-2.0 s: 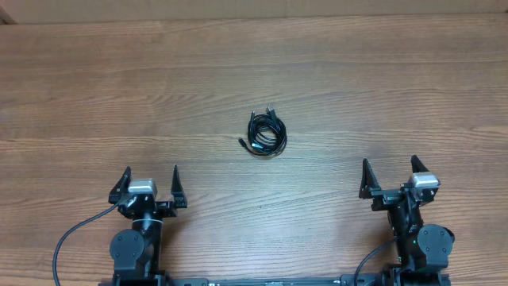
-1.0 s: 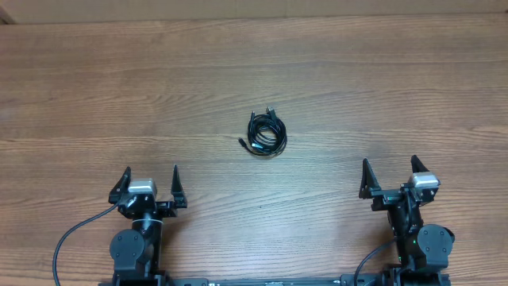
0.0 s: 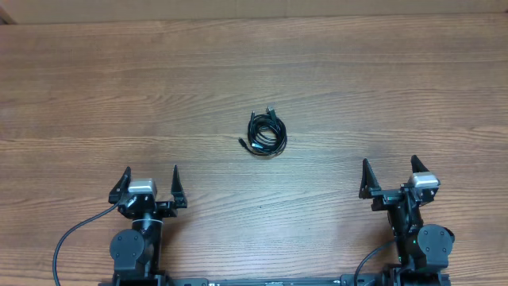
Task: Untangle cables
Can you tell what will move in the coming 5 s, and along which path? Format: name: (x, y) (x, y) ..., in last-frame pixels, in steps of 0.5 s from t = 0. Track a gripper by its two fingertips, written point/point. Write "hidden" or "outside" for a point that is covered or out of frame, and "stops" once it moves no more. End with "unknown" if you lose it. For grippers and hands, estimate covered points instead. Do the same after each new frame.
robot's left gripper: (131, 169)/(174, 167) (131, 169)/(174, 167) (131, 169)/(174, 167) (160, 167)/(195, 170) (165, 160)/(204, 183) (166, 147)/(206, 152) (183, 159)/(216, 143) (192, 169)/(231, 160) (176, 168)/(216, 152) stops
robot's right gripper: (368, 160)/(411, 157) (368, 160)/(411, 157) (343, 174)/(374, 161) (340, 207)/(354, 170) (355, 208)/(386, 176) (353, 160)/(386, 158) (325, 152)/(348, 162) (284, 141)/(311, 150) (275, 133)/(296, 146) (276, 132)/(293, 144) (271, 134)/(286, 145)

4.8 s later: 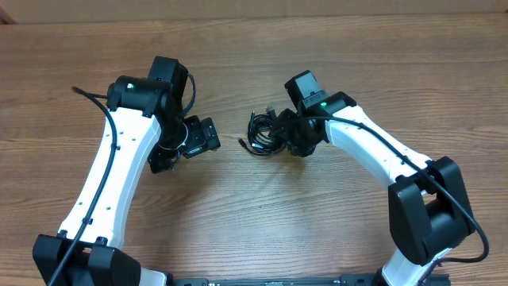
black cable bundle: (266, 133) (266, 133) (265, 135) (256, 144) (256, 141) (256, 142) (251, 143) (247, 146) (251, 149) (259, 152) (262, 153)
robot's left gripper: (175, 166)/(214, 149) (175, 165)/(214, 148) (175, 163)/(215, 147) (177, 162)/(216, 145) (188, 161)/(225, 142) (209, 153)/(244, 141) (224, 144)/(240, 138) (228, 144)/(228, 144) (232, 138)/(232, 138) (220, 118)/(220, 118) (225, 110)/(226, 109)
robot's right gripper: (272, 136)/(289, 147) (273, 132)/(286, 143) (269, 137)/(280, 147) (272, 149)/(272, 149) (265, 113)/(265, 113) (259, 124)/(259, 124) (253, 125)/(253, 125) (255, 126)/(255, 126) (294, 130)/(294, 130) (299, 135)/(301, 136) (268, 143)/(305, 155)

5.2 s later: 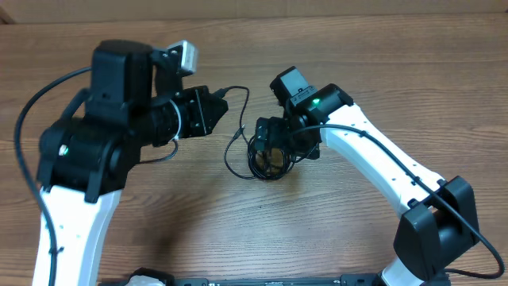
black cable bundle: (262, 153) (233, 181) (229, 189) (229, 189) (229, 188) (228, 187) (229, 187) (242, 170) (277, 125) (245, 176) (248, 149)
robot's left gripper: (222, 105)/(222, 105) (203, 106)/(203, 106) (189, 115)/(189, 115) (190, 116)/(191, 116) (185, 116)/(185, 115) (174, 121)/(174, 121) (174, 122)/(174, 122) (143, 138)/(143, 137) (171, 141)/(189, 129) (205, 141)/(237, 138) (230, 132)/(261, 142)
robot's right gripper: (256, 148)/(293, 153) (218, 184)/(251, 170) (216, 168)/(248, 159) (204, 171)/(230, 163) (204, 164)/(229, 158) (208, 158)/(227, 156) (224, 156)/(224, 156) (239, 126)/(239, 126) (275, 78)/(275, 78) (259, 78)/(259, 78) (254, 80)/(254, 80)

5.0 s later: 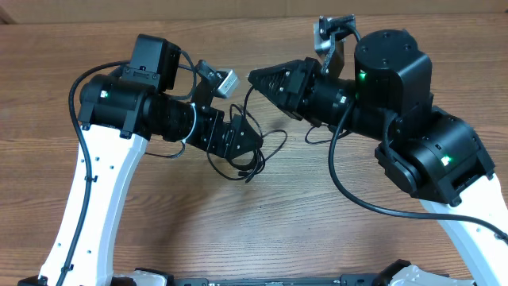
black cable bundle: (248, 149) (253, 164) (265, 168) (264, 168) (258, 170) (252, 171) (254, 167) (262, 161) stops
robot's left gripper: (230, 132)/(261, 142) (242, 123)/(267, 133) (265, 130)/(267, 131) (257, 125)/(276, 135) (263, 123)/(276, 129) (261, 125)/(273, 130) (252, 123)/(278, 136) (257, 126)/(274, 134) (254, 117)/(274, 127) (257, 117)/(270, 124) (261, 119)/(267, 122)
robot's right gripper: (254, 80)/(254, 80) (250, 84)/(250, 84) (251, 87)/(251, 87) (251, 87)/(251, 87) (249, 84)/(249, 84) (261, 73)/(261, 73) (267, 67)/(267, 67) (267, 64)/(267, 64) (263, 68)/(263, 68) stops

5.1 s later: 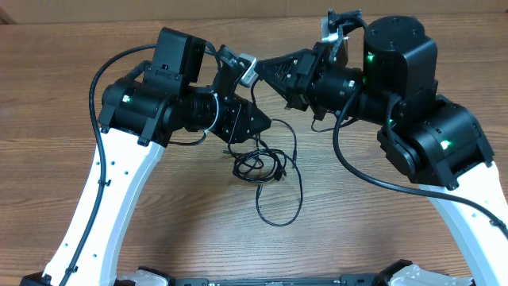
black cable bundle: (264, 164) (264, 164) (267, 165) (265, 166) (265, 167) (266, 168) (266, 168) (266, 168) (256, 157) (250, 158) (246, 160)
robot's left gripper: (258, 117)/(270, 123) (262, 116)/(268, 120) (265, 118)/(268, 120) (262, 112)/(273, 119) (268, 116)/(269, 116) (267, 119)/(267, 119) (267, 118)/(267, 118) (264, 110)/(264, 110) (232, 88)/(232, 88) (233, 98)/(233, 98) (232, 98)/(233, 98)
robot's right gripper: (261, 71)/(261, 71) (260, 71)/(260, 71) (260, 72)/(260, 72) (259, 73)/(259, 73) (259, 72)/(259, 72) (277, 67)/(277, 67) (298, 74)/(298, 74) (285, 73)/(317, 104) (283, 108)/(324, 121) (248, 138)/(285, 133) (246, 161)/(273, 153)

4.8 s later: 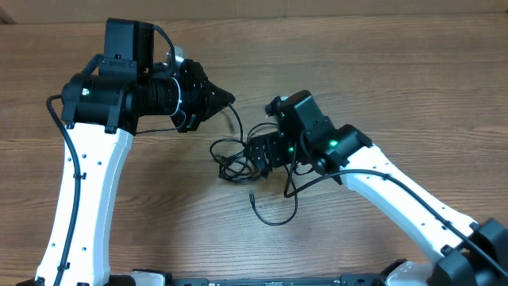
black cable bundle: (249, 163) (242, 156) (248, 150) (274, 149) (291, 157) (276, 158) (263, 153) (258, 154) (262, 154) (280, 153) (299, 152)
robot's left gripper: (232, 98)/(232, 98) (233, 98)/(233, 98) (219, 96)/(219, 96) (147, 137)/(147, 136) (104, 151)/(104, 151) (95, 154)/(95, 153) (125, 134)/(125, 134) (126, 137)/(126, 137) (127, 139)/(127, 139) (122, 144)/(122, 144) (105, 152)/(106, 152)
robot's right gripper: (247, 154)/(281, 143) (259, 167)/(263, 167) (277, 166)/(277, 166) (309, 137)/(309, 137) (398, 133)/(398, 133) (406, 130)/(422, 148) (309, 140)/(339, 151) (267, 163)/(299, 162) (253, 153)/(274, 150) (287, 149)/(287, 149) (446, 130)/(446, 130)

